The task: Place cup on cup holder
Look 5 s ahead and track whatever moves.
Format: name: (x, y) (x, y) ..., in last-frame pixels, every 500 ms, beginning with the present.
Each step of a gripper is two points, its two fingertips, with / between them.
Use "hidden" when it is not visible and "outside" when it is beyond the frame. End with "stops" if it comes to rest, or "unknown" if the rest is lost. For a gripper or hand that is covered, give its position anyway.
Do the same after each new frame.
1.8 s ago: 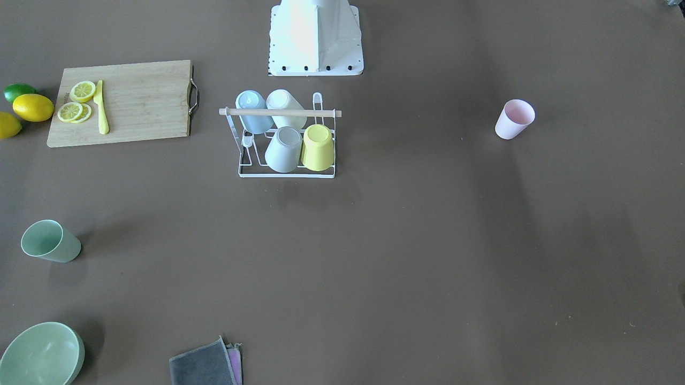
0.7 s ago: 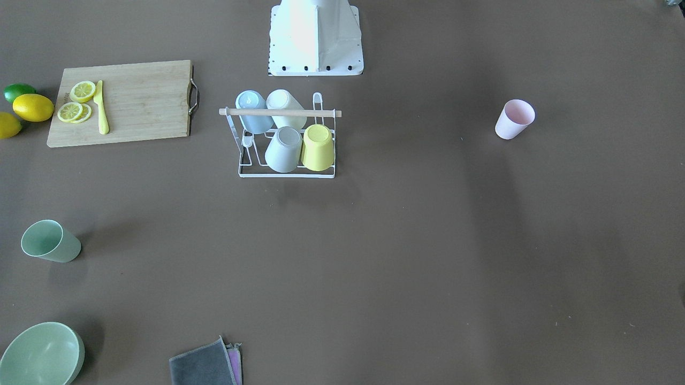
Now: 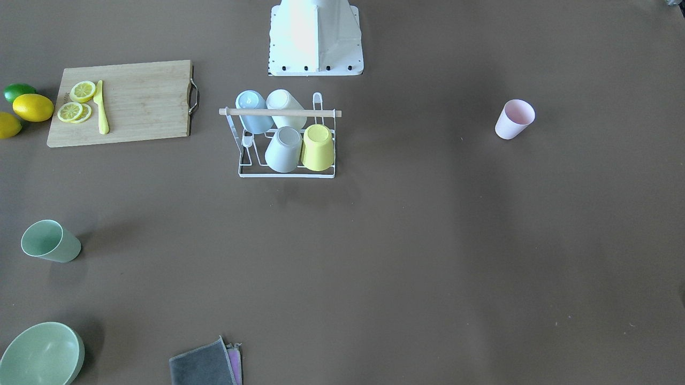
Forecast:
robot's left gripper: outside outside outside/(644, 162) (644, 174)/(594, 161) (584, 153)/(543, 137) (539, 135)/(509, 115) (520, 122)/(496, 99) (524, 129)/(504, 103) stops
robot's right gripper: outside outside outside outside outside outside (27, 186)/outside (53, 221)/(2, 245) (73, 240)/(25, 265) (80, 247)/(37, 278) (82, 244)/(44, 278)

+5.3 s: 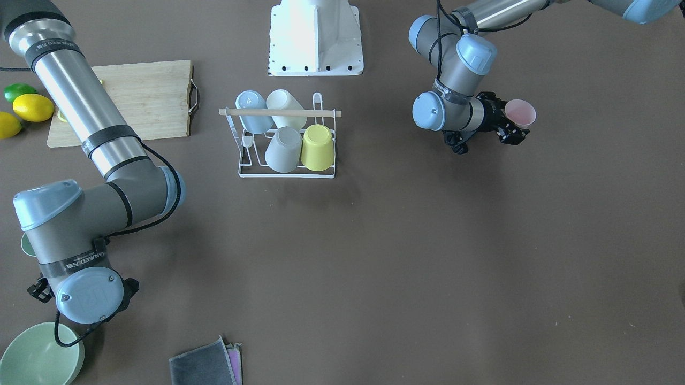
pink cup: (515, 119) (517, 119) (520, 118) (530, 120) (541, 122) (553, 125) (565, 138) (577, 150) (560, 158) (540, 165) (522, 168)
green cup: (50, 242) (50, 242) (50, 242) (50, 242) (50, 242) (50, 242) (50, 241) (49, 240) (70, 234) (93, 227) (120, 222)
robot's left gripper: (526, 131)/(509, 105) (530, 132)/(513, 107) (532, 132)/(515, 107) (540, 124)/(526, 104) (549, 126)/(534, 108) (590, 133)/(568, 114) (609, 149)/(582, 131) (606, 161)/(574, 143) (594, 163)/(563, 144) (563, 176)/(534, 155) (539, 186)/(509, 166)
robot's right gripper: (84, 240)/(48, 273) (83, 236)/(49, 270) (79, 230)/(46, 265) (76, 229)/(45, 264) (74, 226)/(44, 261) (70, 225)/(41, 260) (68, 224)/(40, 260) (64, 227)/(43, 255) (59, 223)/(38, 251) (87, 208)/(65, 237) (131, 205)/(113, 236)

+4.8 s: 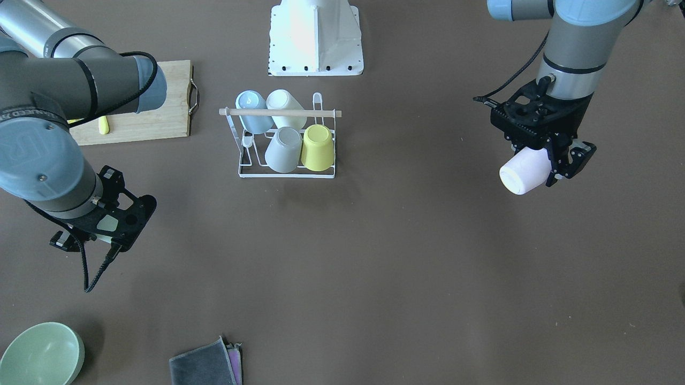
pink cup: (528, 169) (513, 166) (461, 124) (405, 78) (368, 61) (340, 57) (320, 66) (316, 69) (311, 72) (314, 87) (318, 106)
green cup: (107, 224) (139, 220) (156, 202) (172, 184) (171, 192) (167, 209) (192, 205) (212, 185) (231, 166) (241, 148) (248, 131)
robot's left gripper: (549, 184)/(520, 164) (525, 188)/(496, 167) (463, 158)/(436, 136) (405, 108)/(383, 86) (360, 71)/(345, 48) (330, 83)/(319, 59) (312, 88)/(303, 65) (307, 90)/(299, 70) (304, 92)/(297, 71) (305, 94)/(298, 74) (310, 97)/(300, 70)
robot's right gripper: (113, 205)/(92, 235) (158, 196)/(144, 229) (183, 173)/(175, 207) (184, 162)/(175, 197) (177, 174)/(168, 207) (172, 196)/(164, 228) (207, 193)/(195, 226) (239, 175)/(226, 207) (246, 153)/(233, 184) (248, 130)/(234, 160) (261, 119)/(248, 147)

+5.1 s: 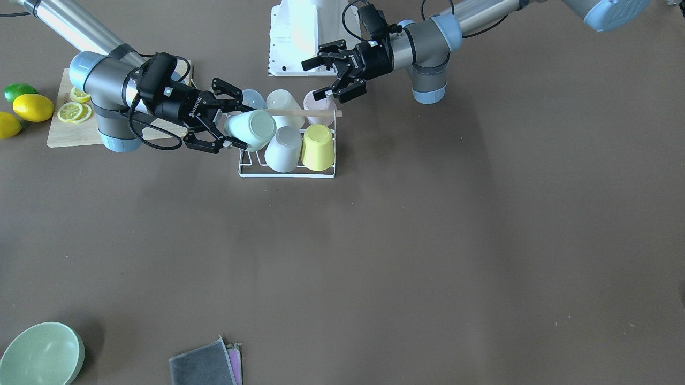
robot's left gripper: (310, 97)/(300, 69) (311, 92)/(300, 64) (336, 95)/(321, 68) (385, 142)/(361, 117) (453, 206)/(421, 184) (511, 221)/(475, 202) (559, 222)/(516, 207) (614, 207)/(564, 195) outside/(661, 164) outside outside
robot's right gripper: (261, 118)/(248, 146) (260, 116)/(248, 143) (253, 114)/(242, 141) (249, 112)/(238, 139) (243, 109)/(231, 137) (238, 103)/(222, 141) (211, 112)/(196, 152) (160, 133)/(141, 174) (91, 166)/(56, 199) (19, 170)/outside outside

